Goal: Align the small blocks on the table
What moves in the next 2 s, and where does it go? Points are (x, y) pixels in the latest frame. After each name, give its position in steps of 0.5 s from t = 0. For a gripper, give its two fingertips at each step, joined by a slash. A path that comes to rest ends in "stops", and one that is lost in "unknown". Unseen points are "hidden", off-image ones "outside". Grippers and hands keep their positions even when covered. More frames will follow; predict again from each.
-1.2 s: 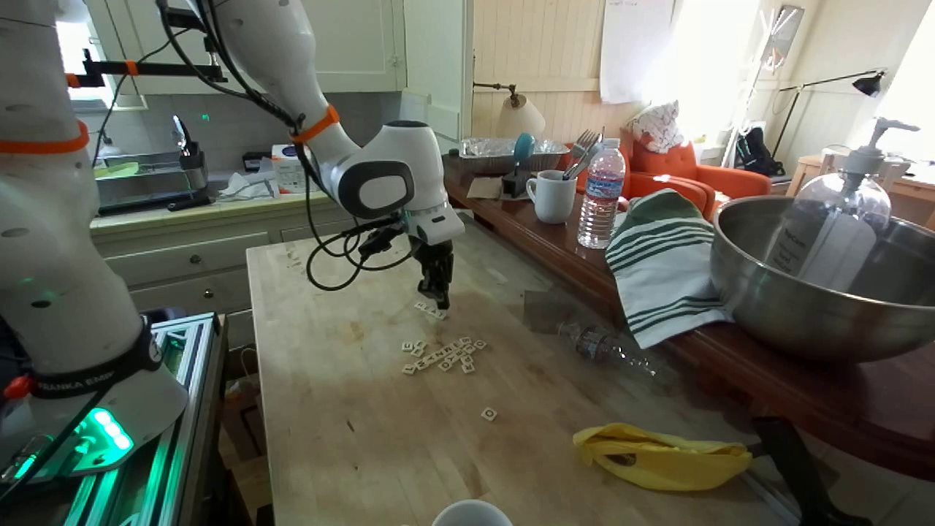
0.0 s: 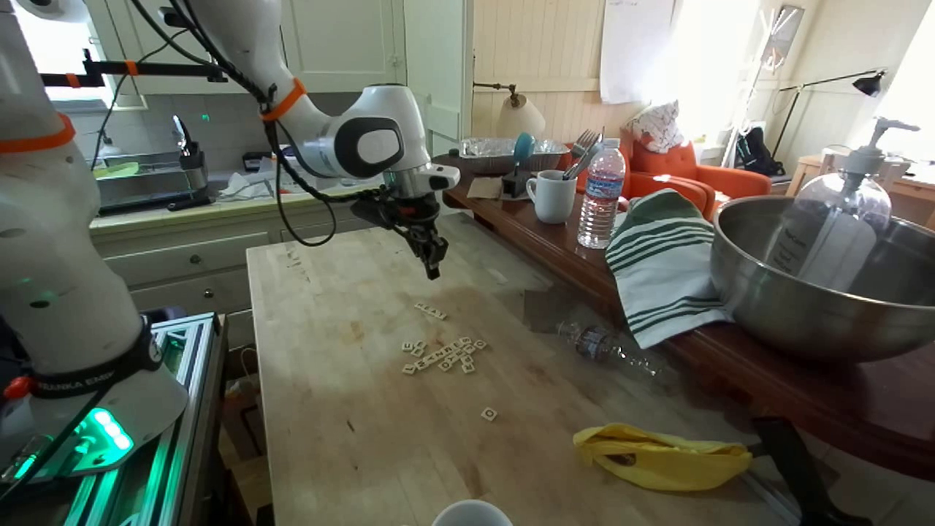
gripper: (435, 277)/(435, 277) (432, 265)/(432, 265) (433, 267)/(428, 265) (438, 270)/(419, 263) (445, 269)/(414, 259)

